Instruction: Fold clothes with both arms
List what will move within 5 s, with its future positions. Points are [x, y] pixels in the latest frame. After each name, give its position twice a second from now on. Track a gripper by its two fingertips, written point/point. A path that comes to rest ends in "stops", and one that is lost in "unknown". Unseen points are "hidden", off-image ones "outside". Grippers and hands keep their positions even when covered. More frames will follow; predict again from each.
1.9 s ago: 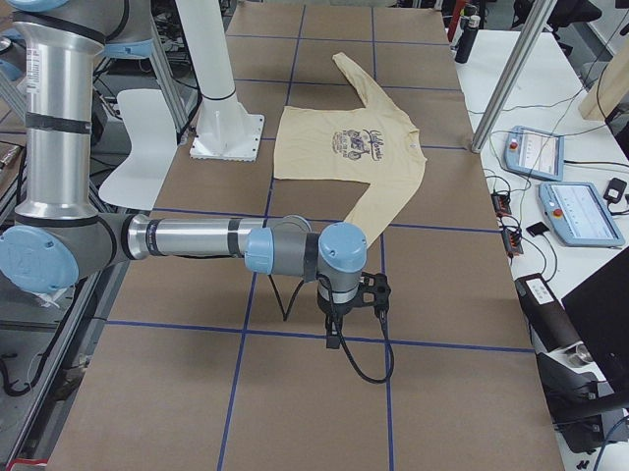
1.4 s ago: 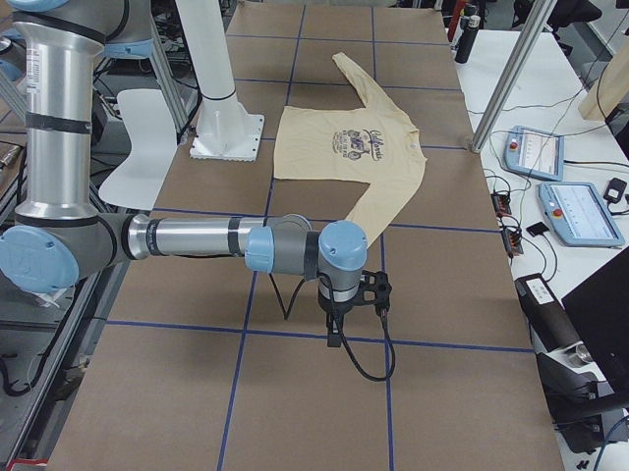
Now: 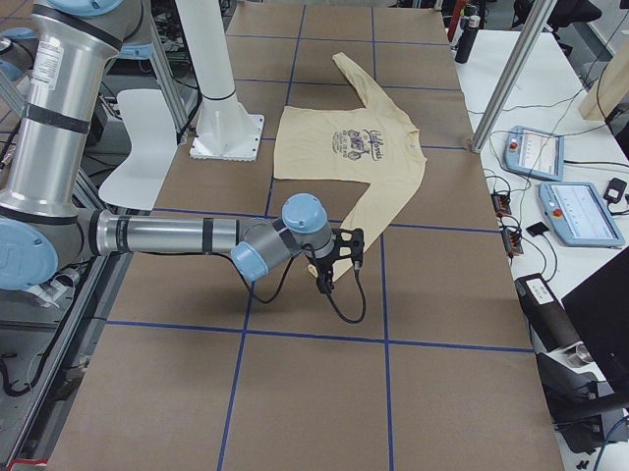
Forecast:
cream long-sleeve printed shirt: [360, 150] [360, 150] [360, 150] [360, 150] [360, 150] [360, 150] [361, 149] [360, 144] [360, 140] stops
robot's right gripper: [333, 256]/[331, 287] [331, 256]/[327, 283] [335, 266]/[334, 281] [333, 276]/[331, 288] [332, 278]/[331, 287] [331, 273]/[331, 273] [357, 231]/[357, 231] [403, 153]/[403, 153] [405, 95]/[405, 95] [392, 74]/[392, 74] [397, 61]/[393, 68]

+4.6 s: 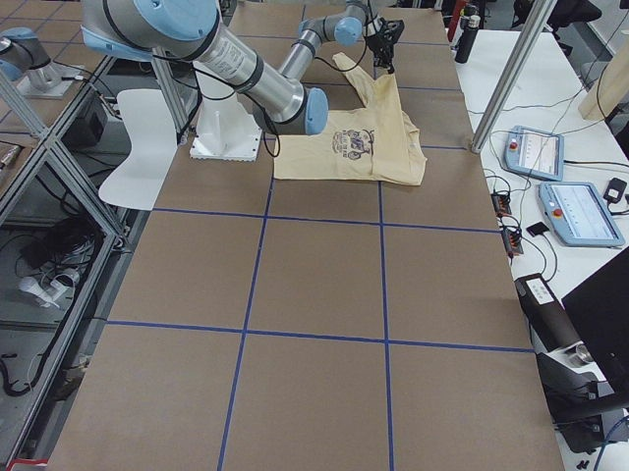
robot's left gripper: outside outside outside outside/[354, 6] [350, 21]/[340, 29] [347, 30]/[337, 39] [345, 41]/[336, 49] [340, 49]/[331, 56] [340, 55]/[333, 61] [338, 58]/[335, 60] [338, 57]/[338, 57]
robot's right gripper: [392, 73]/[392, 73] [399, 58]/[394, 66] [409, 64]/[400, 78] [417, 102]/[411, 118] [408, 165]/[410, 186] [383, 227]/[388, 255] [376, 238]/[380, 267] stops

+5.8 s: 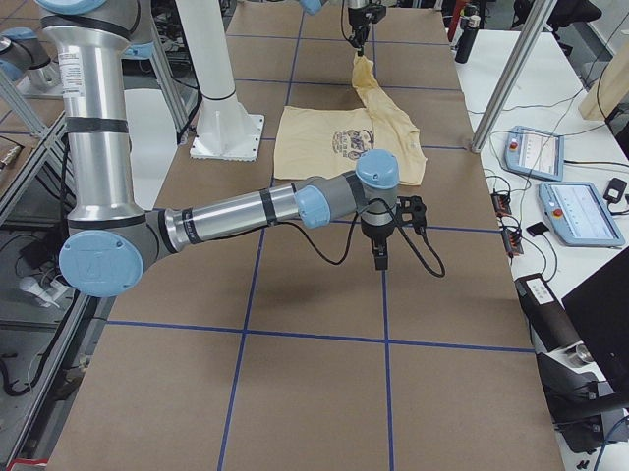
robot's left gripper: [360, 58]/[360, 58] [378, 70]/[378, 70] [380, 108]/[380, 108] [374, 140]/[374, 141] [369, 133]/[369, 141] [350, 104]/[347, 112] [330, 84]/[326, 92] [307, 89]/[303, 98] [288, 97]/[284, 107] [283, 105]/[281, 109] [283, 106]/[282, 110]
robot's right gripper: [376, 237]/[380, 267] [376, 237]/[380, 267] [376, 237]/[380, 266] [377, 236]/[381, 265] [381, 219]/[381, 247] [360, 186]/[356, 213] [329, 163]/[321, 186] [297, 160]/[288, 179] [289, 158]/[280, 176] stops

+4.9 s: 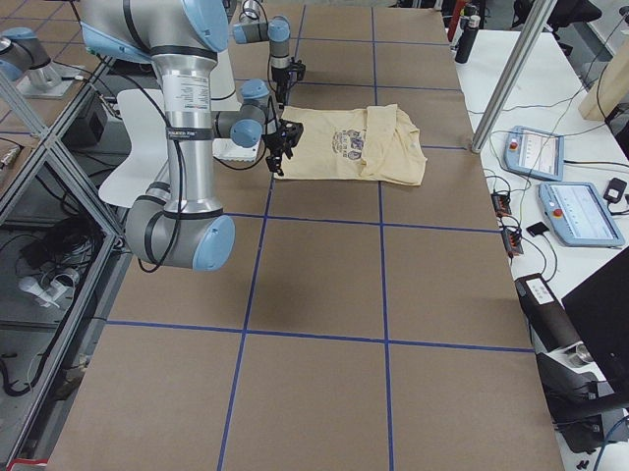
robot's right gripper: [290, 157]/[282, 175] [290, 157]/[282, 175] [290, 157]/[282, 175] [290, 157]/[282, 175] [290, 157]/[282, 175] [289, 158]/[280, 176] [283, 167]/[277, 179] [278, 172]/[274, 181] [276, 172]/[273, 180] stops

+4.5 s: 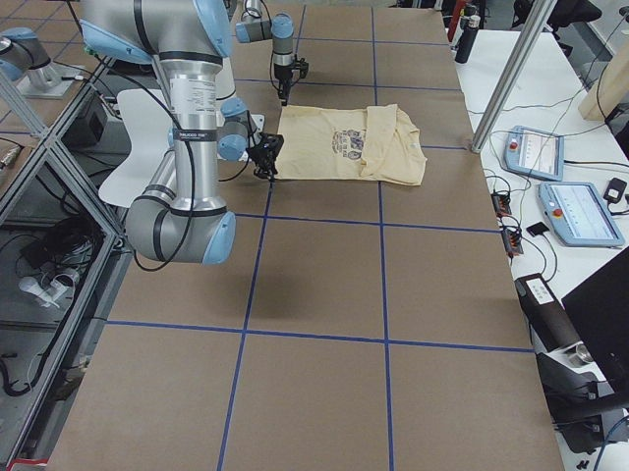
cream long-sleeve printed shirt: [356, 144] [356, 143] [356, 142] [351, 141] [333, 141] [326, 143] [336, 146] stops
robot's left gripper: [284, 107]/[284, 107] [284, 107]/[284, 107] [284, 107]/[284, 107] [277, 91]/[277, 91] [265, 54]/[265, 54] [300, 70]/[300, 70] [337, 80]/[337, 80] [355, 90]/[355, 90] [363, 95]/[362, 101] [337, 92]/[332, 101] [315, 106]/[312, 112]
robot's right gripper: [276, 174]/[273, 182] [275, 176]/[273, 179] [276, 172]/[276, 172] [274, 145]/[274, 145] [254, 114]/[254, 114] [297, 125]/[297, 125] [346, 144]/[346, 144] [371, 157]/[371, 157] [389, 169]/[386, 177] [394, 170]/[388, 188] [394, 171]/[389, 190]

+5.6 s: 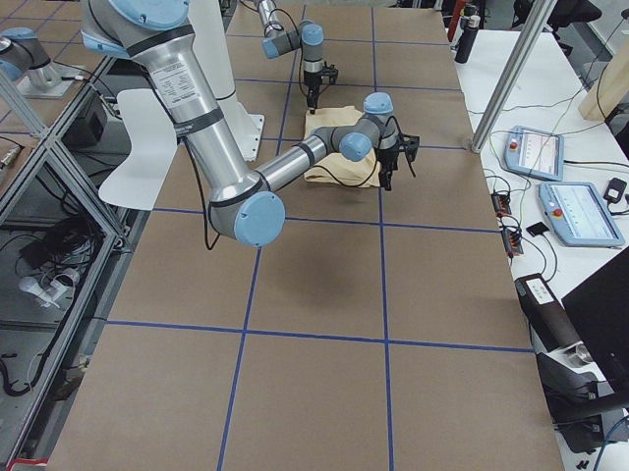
cream long-sleeve printed shirt: [341, 146] [342, 144] [343, 142] [348, 138] [363, 130] [374, 129] stops
robot's left gripper: [314, 110]/[312, 115] [310, 114]/[309, 115] [318, 110]/[318, 110] [356, 94]/[356, 95] [402, 101]/[402, 101] [413, 100]/[412, 103] [398, 82]/[393, 91] [395, 79]/[388, 88] stops
robot's right gripper: [394, 171]/[389, 190] [394, 170]/[388, 189] [394, 170]/[388, 189] [394, 170]/[388, 189] [394, 168]/[388, 187] [395, 161]/[389, 179] [387, 133]/[382, 150] [383, 130]/[382, 143] [372, 140]/[375, 150] [372, 147]/[378, 154] [382, 162]/[390, 170]

